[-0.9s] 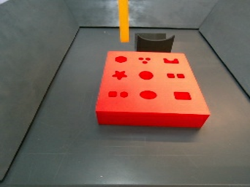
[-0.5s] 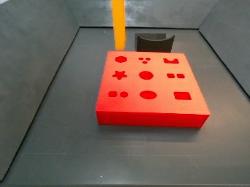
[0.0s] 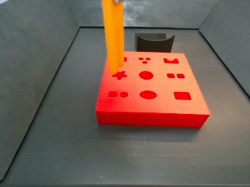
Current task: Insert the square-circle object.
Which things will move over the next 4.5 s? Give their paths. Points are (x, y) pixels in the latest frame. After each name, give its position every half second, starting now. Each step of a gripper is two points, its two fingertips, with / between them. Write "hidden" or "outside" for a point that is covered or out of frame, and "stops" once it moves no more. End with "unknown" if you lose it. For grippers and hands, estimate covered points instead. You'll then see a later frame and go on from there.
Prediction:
orange two-pronged square-circle peg: (114, 32) (111, 41) (114, 52) (114, 51) (116, 55) (120, 58) (119, 60) (116, 62) (115, 71) (114, 84)
gripper: outside (116, 20)/(102, 14) (116, 38)/(109, 30) (110, 37)/(111, 28) (113, 39)/(117, 30) (116, 45)/(120, 36) (115, 47)/(119, 38) (113, 49)/(116, 39) (112, 55)/(115, 45) (111, 74)/(115, 63)

